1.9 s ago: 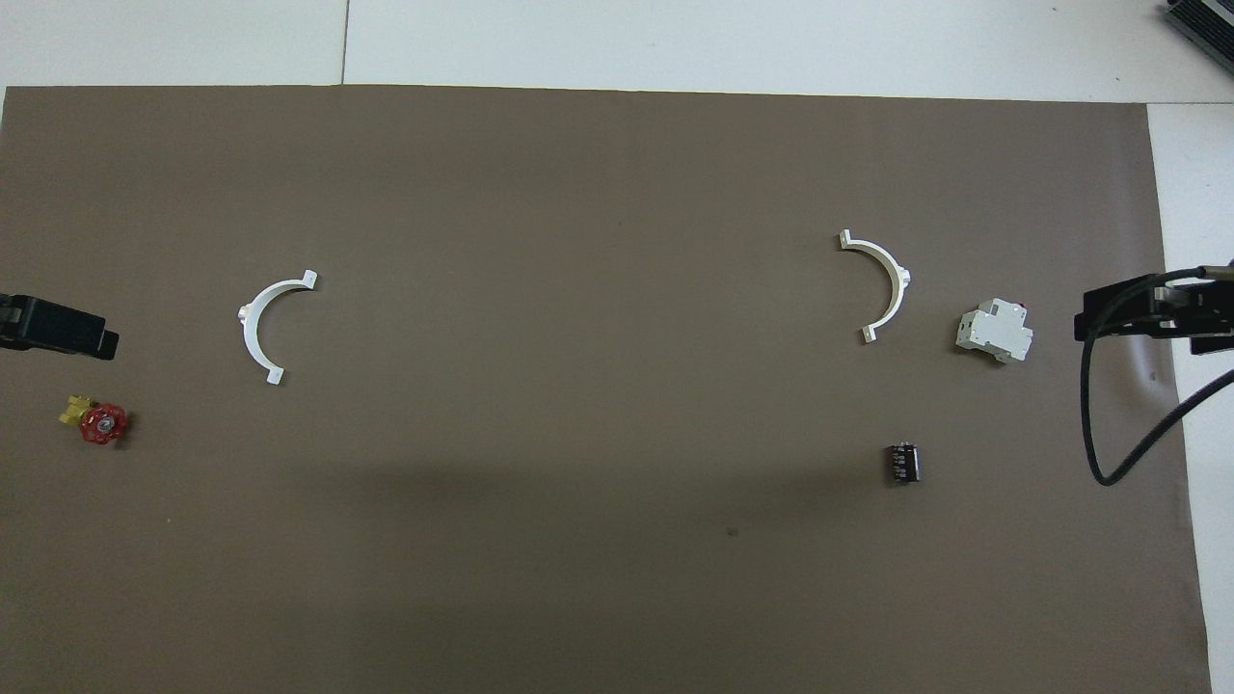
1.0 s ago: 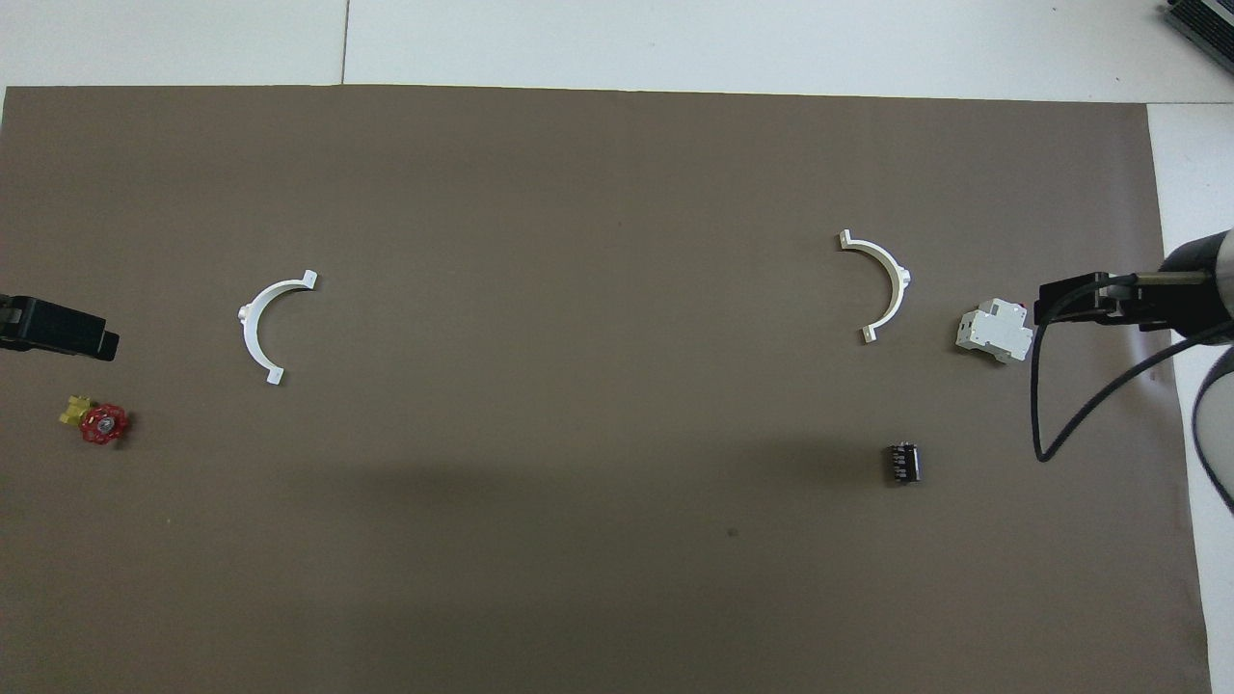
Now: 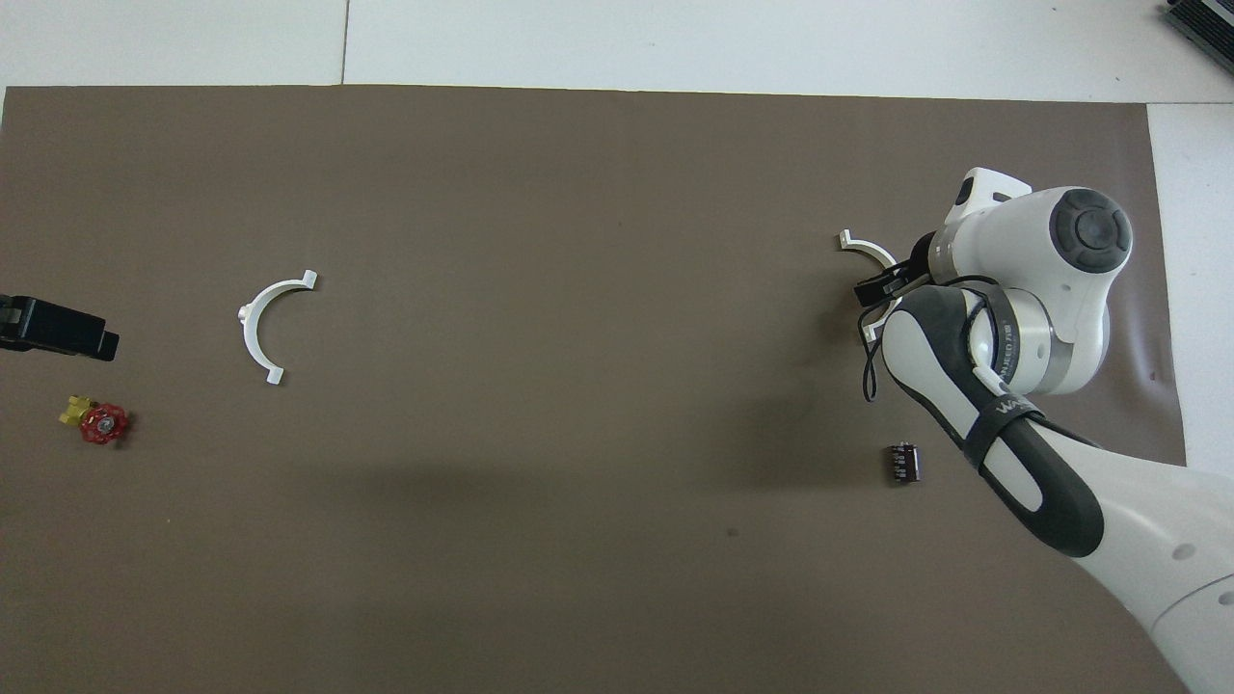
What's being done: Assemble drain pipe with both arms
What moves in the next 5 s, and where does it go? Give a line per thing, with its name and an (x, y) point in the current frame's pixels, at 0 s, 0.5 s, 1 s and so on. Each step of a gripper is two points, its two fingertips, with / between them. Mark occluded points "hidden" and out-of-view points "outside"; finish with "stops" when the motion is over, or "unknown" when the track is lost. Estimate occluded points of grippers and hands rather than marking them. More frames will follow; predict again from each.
white half-ring pipe clamp: (881, 285) (881, 285) (881, 287) (863, 287) (736, 324) (647, 358) (625, 368) stops
robot's right gripper: (923, 259)/(866, 289) (918, 264)/(877, 288) (903, 271)/(887, 280) (891, 269)/(877, 274) (754, 316)/(738, 317) (675, 355)/(659, 357) (655, 359)/(641, 361) (644, 363)/(629, 365) (646, 363)/(632, 366) (661, 362)/(618, 368) (681, 352)/(615, 358)

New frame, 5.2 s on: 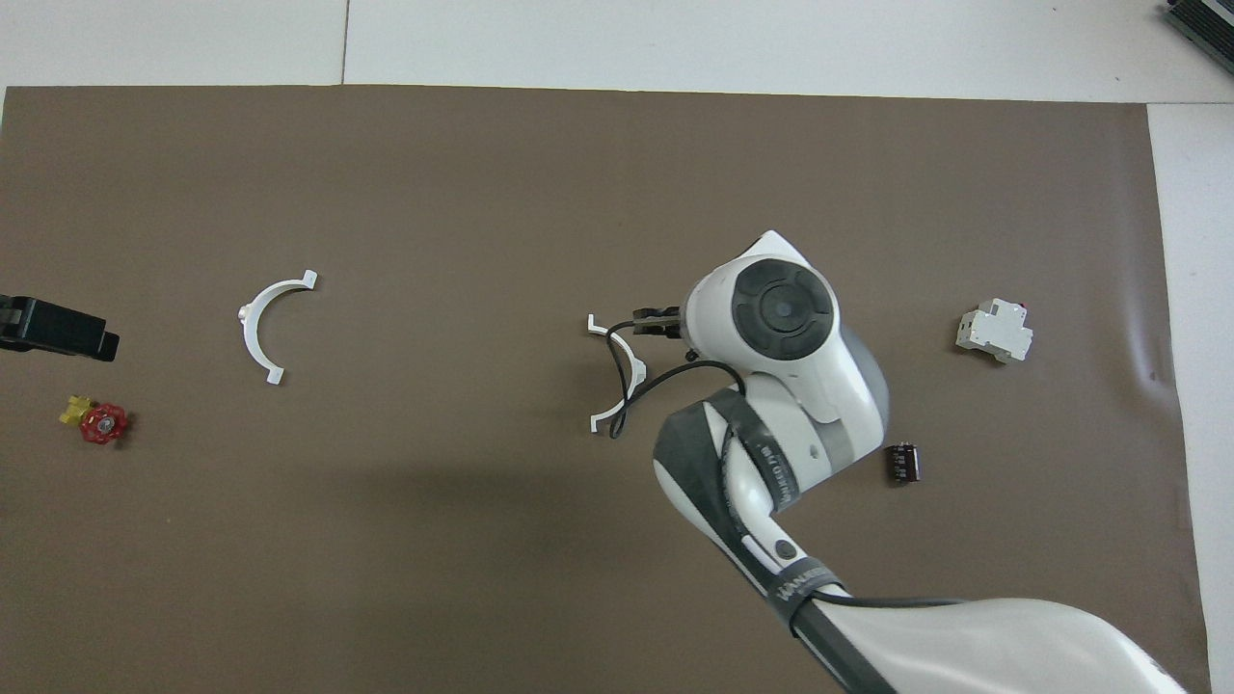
robot's left gripper: (101, 345)/outside (101, 345)/outside (101, 345)/outside (101, 345)/outside (101, 345)/outside (95, 356)/outside (93, 336)/outside (145, 304)/(51, 299) (212, 272)/(137, 269) (243, 301)/(180, 294) (267, 310)/(209, 301)
robot's right gripper: (730, 325)/(659, 325) (946, 275)/(861, 256) (1112, 313)/(1009, 296) (1160, 338)/(1048, 329) (1154, 342)/(1043, 333) (1154, 342)/(1043, 333) (1151, 344)/(1041, 335) (1160, 343)/(1051, 332) (1164, 341)/(1054, 330) (1159, 344)/(1050, 334) (1152, 345)/(1044, 335)

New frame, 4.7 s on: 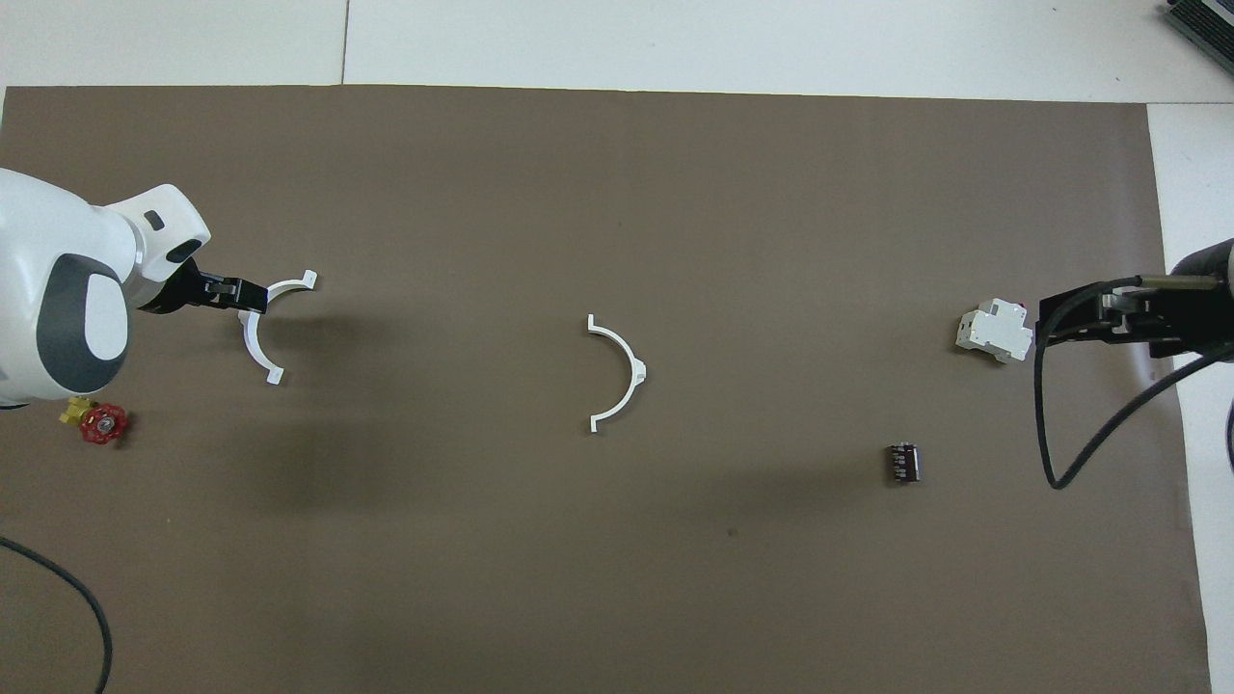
white half-ring pipe clamp: (272, 324) (272, 324) (274, 324) (294, 315) (393, 333) (486, 351) (517, 355) (535, 371) stops
robot's left gripper: (257, 302)/(196, 295) (267, 318)/(213, 310) (254, 317)/(236, 314) (263, 305)/(248, 303) (372, 321)/(356, 321) (469, 352)/(454, 353) (501, 352)/(486, 354) (521, 370)/(507, 371) stops

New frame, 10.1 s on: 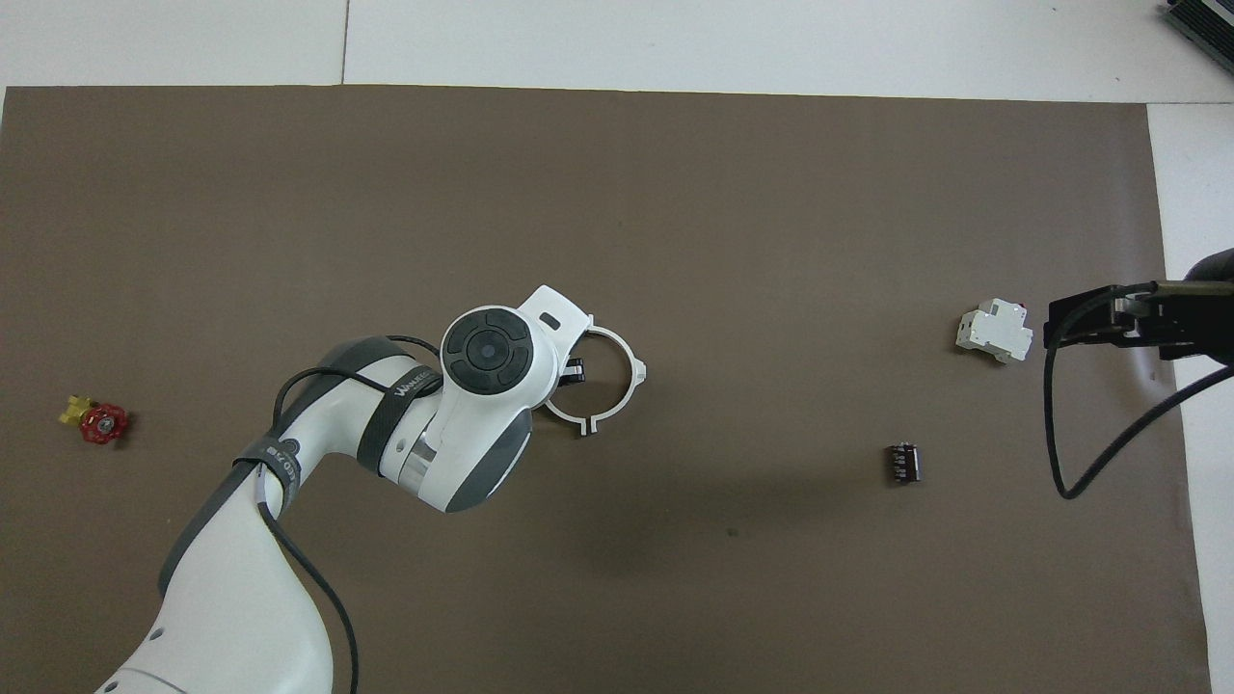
robot's left gripper: (540, 378)/(526, 380) (541, 379)/(527, 381) (545, 381)/(530, 383) (545, 381)/(531, 383) (549, 381)/(535, 383) (551, 379)/(537, 381) (551, 379)/(537, 381) (552, 376)/(538, 378) (556, 370)/(539, 372) (577, 362)/(520, 371) (544, 336)/(473, 348)

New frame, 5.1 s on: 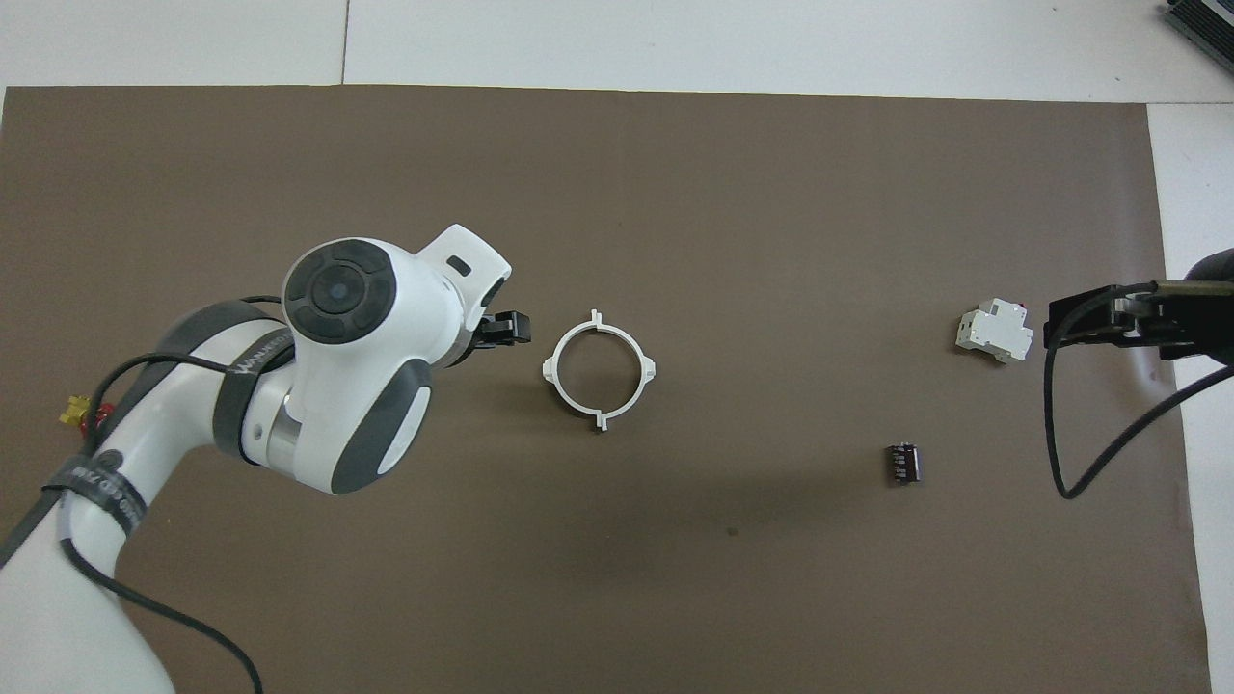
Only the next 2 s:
robot's left gripper: (503, 333)/(429, 341) (351, 325)/(268, 324) (167, 320)/(70, 317) (72, 303)/outside (53, 321)/outside

